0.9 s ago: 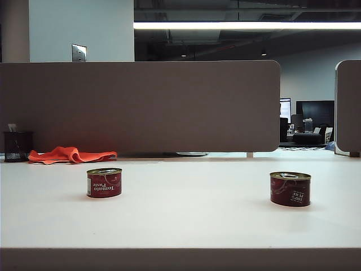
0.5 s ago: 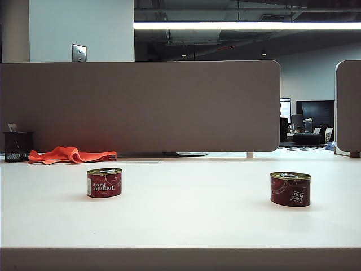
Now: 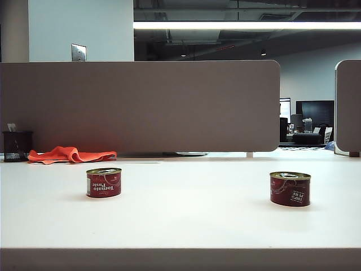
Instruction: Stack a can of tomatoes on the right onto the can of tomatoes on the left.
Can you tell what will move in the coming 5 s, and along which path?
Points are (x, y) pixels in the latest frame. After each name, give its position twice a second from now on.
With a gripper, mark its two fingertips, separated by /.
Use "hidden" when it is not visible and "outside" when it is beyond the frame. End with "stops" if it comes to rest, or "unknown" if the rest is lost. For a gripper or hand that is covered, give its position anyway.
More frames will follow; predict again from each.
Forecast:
red tomato paste can: (290, 189) (290, 189) (290, 189) (290, 189) (290, 189) (290, 189) (287, 189) (275, 180) (183, 117) (128, 131) (106, 153)
robot's left gripper: outside outside outside (43, 2)/(43, 2) outside outside outside outside outside stops
robot's right gripper: outside outside outside (300, 33)/(303, 34) (256, 115)/(296, 119) (265, 171)/(313, 174) (264, 179)/(309, 183) (272, 181)/(303, 183) (188, 86)/(213, 95) (100, 138)/(129, 140) (92, 147)/(121, 147)

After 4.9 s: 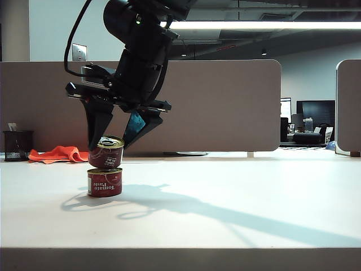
red tomato paste can: (106, 152) (104, 158) stops
robot's right gripper: (92, 147)/(121, 147) (88, 150)/(122, 150) (100, 78)/(124, 84) outside outside outside outside outside outside outside outside

